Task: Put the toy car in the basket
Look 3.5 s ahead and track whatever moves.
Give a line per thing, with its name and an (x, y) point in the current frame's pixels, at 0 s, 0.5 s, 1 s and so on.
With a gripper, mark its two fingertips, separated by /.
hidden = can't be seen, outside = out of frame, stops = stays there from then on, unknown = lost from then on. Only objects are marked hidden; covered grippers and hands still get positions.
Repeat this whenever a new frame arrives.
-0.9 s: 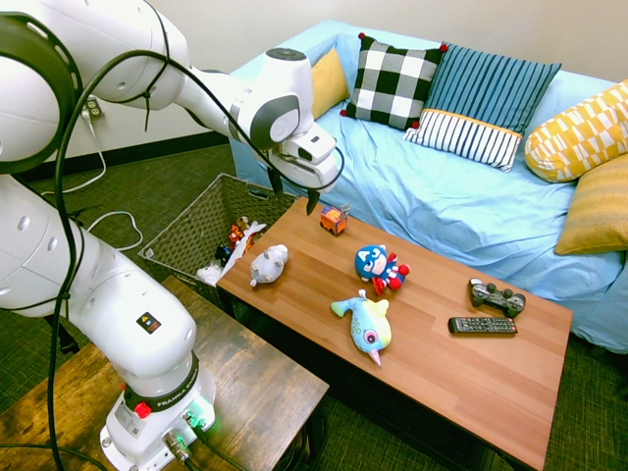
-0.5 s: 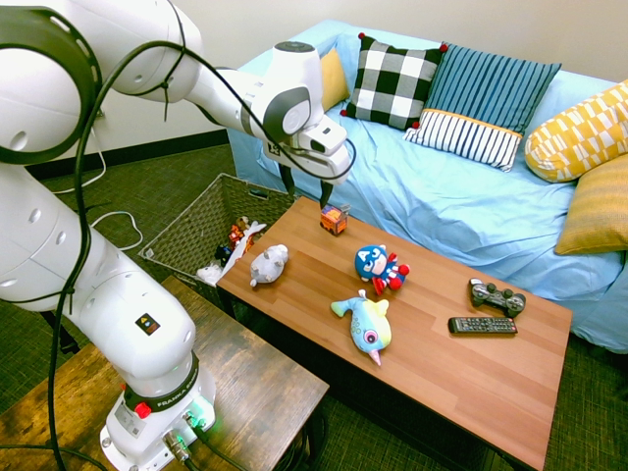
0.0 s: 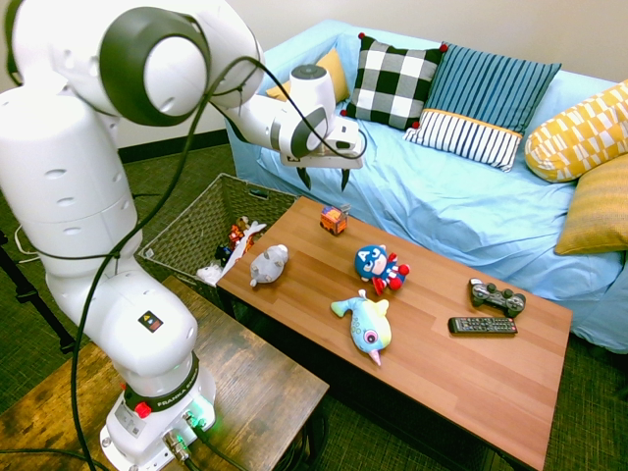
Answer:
orange toy truck: (334, 220) (334, 220) (334, 220) (334, 220) (334, 220) (334, 220) (293, 196) (249, 170)
robot gripper: (309, 189)/(342, 190) (313, 202)/(342, 198) (315, 213)/(341, 207) (319, 224)/(347, 217) (322, 224)/(345, 218) (325, 223)/(343, 218) (284, 198)/(302, 193) (241, 172)/(258, 166)

